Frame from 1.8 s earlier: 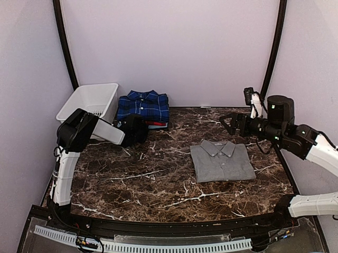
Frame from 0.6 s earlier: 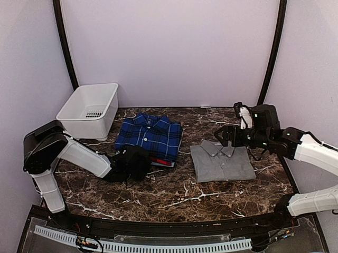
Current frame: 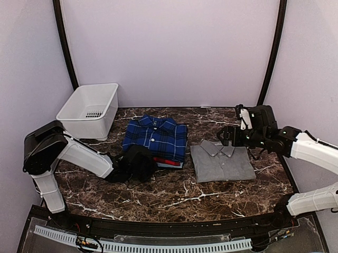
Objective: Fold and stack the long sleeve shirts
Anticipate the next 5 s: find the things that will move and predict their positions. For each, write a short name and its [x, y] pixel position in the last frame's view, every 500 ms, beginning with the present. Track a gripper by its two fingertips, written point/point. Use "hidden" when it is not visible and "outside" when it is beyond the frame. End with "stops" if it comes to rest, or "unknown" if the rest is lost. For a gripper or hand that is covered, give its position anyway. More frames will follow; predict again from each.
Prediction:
grey collared shirt: [222, 162] [222, 162] [222, 162] [222, 162] [223, 162] [226, 163] [232, 156] [216, 141] [183, 123] [164, 125] [158, 132]
robot's left gripper: [157, 167]/[158, 166] [162, 173]/[168, 168] [190, 160]/[200, 156] [192, 167]/[203, 165] [196, 167]/[205, 165] [205, 167]/[206, 167] [212, 164]/[213, 164] [214, 136]/[214, 136] [167, 117]/[168, 116] [142, 121]/[142, 121] [134, 134]/[139, 132]
robot's right gripper: [218, 134]/[236, 135] [227, 136]/[245, 138] [241, 146]/[257, 152] [241, 151]/[255, 158] [239, 155]/[250, 160] [242, 159]/[242, 159] [246, 149]/[246, 149] [243, 127]/[243, 127] [202, 116]/[202, 116] [178, 121]/[178, 121] [184, 129]/[188, 132]

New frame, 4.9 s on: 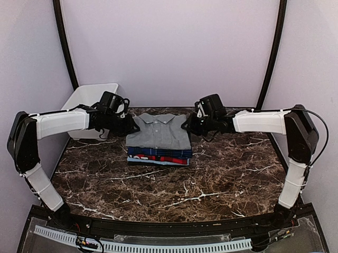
grey collared shirt: [158, 132] [158, 133] [157, 133] [157, 133] [164, 132] [191, 125] [216, 119] [223, 118] [226, 117] stops
blue plaid shirt: [160, 138] [160, 138] [160, 138] [160, 138] [165, 137] [192, 130] [217, 125] [224, 124] [227, 123] stops
red and black printed shirt: [159, 143] [159, 143] [159, 143] [159, 143] [165, 142] [191, 135] [216, 129] [223, 128] [227, 128] stops
light blue shirt: [159, 147] [159, 147] [159, 147] [159, 147] [165, 145] [191, 138] [216, 132] [223, 131] [226, 131] stops
black shirt: [159, 149] [159, 149] [159, 149] [159, 149] [165, 148] [191, 141] [215, 135] [222, 134] [226, 134] stops
robot's left gripper: [135, 131]/[139, 129] [126, 134]/[135, 130] [113, 139]/[121, 135] [119, 151]/[126, 148] [132, 151]/[138, 148] [162, 145]/[168, 142] [191, 135]/[196, 132] [205, 132]/[209, 129] [204, 133]/[208, 130] [194, 138]/[201, 133] [179, 123]/[192, 117]
robot's right gripper: [182, 126]/[186, 128] [186, 128]/[192, 130] [177, 132]/[183, 133] [180, 144]/[187, 144] [192, 119]/[202, 120] [209, 120]/[219, 122] [216, 120]/[227, 121] [218, 123]/[228, 123] [219, 125]/[230, 125] [221, 124]/[231, 124] [218, 120]/[236, 122]

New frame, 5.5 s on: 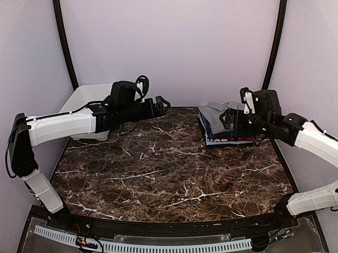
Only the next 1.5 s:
robot's left gripper: [151, 110]/[169, 105] [125, 108]/[144, 104] [121, 108]/[140, 105] [119, 107]/[139, 103]

